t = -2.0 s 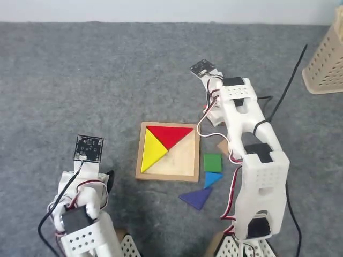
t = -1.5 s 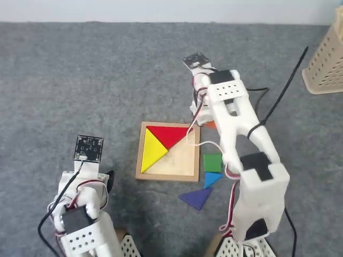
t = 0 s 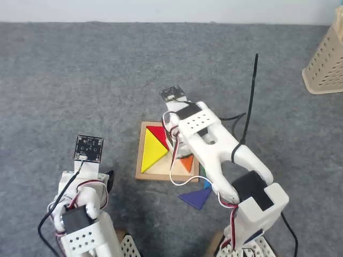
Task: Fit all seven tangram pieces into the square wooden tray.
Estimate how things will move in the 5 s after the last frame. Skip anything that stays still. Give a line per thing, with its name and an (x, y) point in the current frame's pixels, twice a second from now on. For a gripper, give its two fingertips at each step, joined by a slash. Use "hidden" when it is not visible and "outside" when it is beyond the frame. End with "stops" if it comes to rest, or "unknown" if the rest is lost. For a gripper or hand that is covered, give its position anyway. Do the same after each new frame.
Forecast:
orange parallelogram: (186, 156) (188, 155) (171, 162) (167, 164) (162, 166) (160, 168) stops
right gripper: (180, 154)/(192, 149) (182, 152)/(195, 147) (167, 165)/(176, 157) (164, 168)/(173, 159) (161, 170)/(170, 161) (166, 174)/(175, 164) (181, 179)/(191, 170) (201, 174)/(213, 166) (212, 151)/(228, 146) (209, 148)/(226, 143) (214, 148)/(230, 144)

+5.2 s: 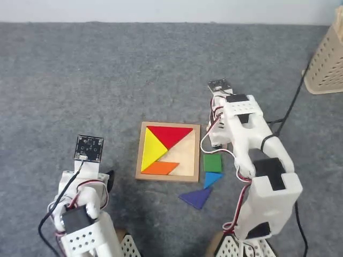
small tan triangle: (225, 146) (225, 146) (225, 143) (225, 142) (225, 140) (223, 138) (223, 137) (225, 136) stops
right gripper: (217, 148)/(233, 144) (218, 146)/(232, 142) (214, 142)/(230, 138) (217, 143)/(231, 139) (218, 142)/(231, 139) (211, 137)/(228, 134) (216, 138)/(230, 137) (219, 134)/(233, 133) (218, 136)/(232, 135) (219, 138)/(232, 137) (221, 139)/(233, 138)

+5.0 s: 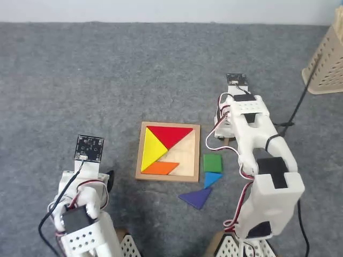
small tan triangle: (227, 137) hidden hidden hidden hidden hidden hidden hidden (170, 157) stops
green square: (213, 163) (213, 163) (213, 163) (213, 163) (213, 163) (213, 163) (213, 163) (213, 163) (213, 163) (213, 163) (224, 155)
right gripper: (221, 139)/(233, 138) (192, 148)/(199, 142) (173, 163)/(173, 152) (171, 163)/(171, 153) (170, 164)/(168, 153) (169, 162)/(168, 151) (168, 160)/(168, 148) (184, 152)/(190, 141) (204, 148)/(215, 140) (208, 158)/(225, 152) (217, 151)/(235, 149)

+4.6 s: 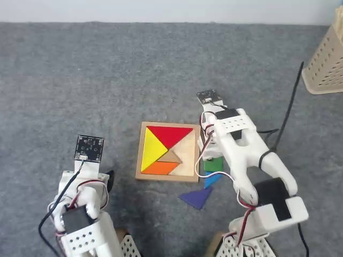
green square: (213, 163) (226, 154) (228, 151) (229, 148) (229, 145) hidden hidden hidden (185, 150) stops
right gripper: (208, 160)/(226, 155) (220, 149)/(238, 147) (221, 149)/(239, 148) (222, 148)/(240, 148) (221, 147)/(238, 147) (187, 152)/(200, 141) (177, 153)/(188, 140) (176, 157)/(188, 144) (177, 152)/(190, 141) (184, 144)/(197, 134) (184, 147)/(196, 139)

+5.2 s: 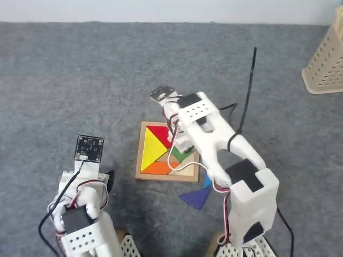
orange parallelogram: (160, 168) (160, 168) (160, 168) (160, 168) (163, 169) (166, 169) (172, 161) (183, 150) (188, 146) (191, 145) (191, 145)
small tan triangle: (169, 157) (168, 157) (168, 157) (168, 157) (170, 158) (172, 158) (177, 150) (187, 139) (193, 136) (197, 134) (197, 134)
green square: (182, 152) (181, 152) (181, 152) (182, 152) (183, 151) (184, 150) (188, 141) (199, 130) (204, 128) (208, 127) (208, 127)
square wooden tray: (168, 152) (168, 152) (168, 152) (168, 152) (171, 152) (172, 152) (177, 145) (187, 134) (193, 131) (196, 129) (196, 129)
large red triangle: (169, 135) (169, 135) (169, 135) (169, 135) (170, 135) (170, 135) (174, 128) (184, 117) (190, 115) (194, 113) (194, 113)
large yellow triangle: (152, 150) (152, 150) (152, 150) (152, 150) (154, 151) (155, 151) (160, 145) (171, 134) (177, 131) (180, 128) (180, 128)
right gripper: (181, 152)/(192, 145) (191, 162)/(202, 157) (192, 163)/(202, 158) (191, 162)/(201, 157) (193, 162)/(204, 157) (195, 160)/(206, 156) (201, 150)/(213, 148) (211, 139)/(224, 139) (219, 137)/(231, 137) (216, 150)/(229, 149) (204, 172)/(219, 170)

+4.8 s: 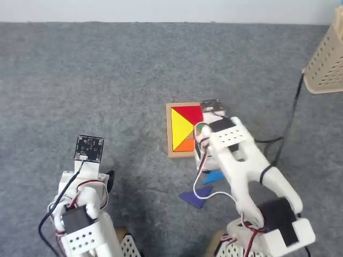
small light blue triangle: (213, 176) (213, 177) (214, 181) (216, 181) (215, 180) hidden hidden (224, 174) hidden hidden hidden
right gripper: (205, 170)/(219, 168) (204, 175)/(219, 173) (207, 174)/(223, 173) (227, 157)/(242, 155) (219, 182)/(219, 167) (215, 184)/(216, 169) (213, 182)/(215, 170) (219, 176)/(223, 166) (223, 176)/(228, 165) (223, 180)/(226, 168) (222, 184)/(225, 171)

